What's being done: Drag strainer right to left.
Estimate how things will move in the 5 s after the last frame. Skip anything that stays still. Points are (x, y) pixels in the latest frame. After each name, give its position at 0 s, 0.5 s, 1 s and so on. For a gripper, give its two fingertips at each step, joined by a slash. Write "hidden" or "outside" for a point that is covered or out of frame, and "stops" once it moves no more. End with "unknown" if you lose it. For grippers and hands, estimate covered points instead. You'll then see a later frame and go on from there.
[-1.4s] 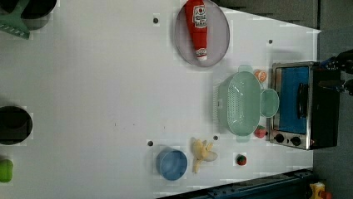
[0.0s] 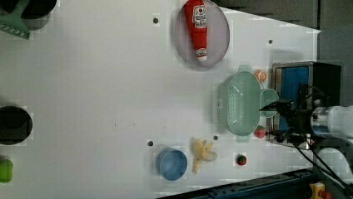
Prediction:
green oval strainer: (241, 103) (241, 103) (241, 103) (238, 104) (233, 102) (217, 109) (201, 114) (195, 113) (184, 107) (159, 107) (150, 110)
black robot gripper: (260, 109)/(269, 134) (246, 103)/(251, 126) (232, 96)/(233, 119) (228, 96)/(228, 119) (223, 93)/(224, 117) (207, 99)/(207, 125) (188, 104)/(191, 130) (180, 100)/(183, 127) (168, 92)/(169, 119) (140, 95)/(143, 122) (131, 98)/(134, 127)

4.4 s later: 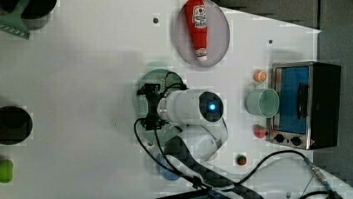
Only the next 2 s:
green oval strainer: (161, 107) (151, 110) (146, 114) stops
black robot gripper: (142, 94)/(145, 121) (132, 97)/(135, 126) (132, 102)/(135, 132) (197, 95)/(205, 129) (242, 91)/(253, 127)

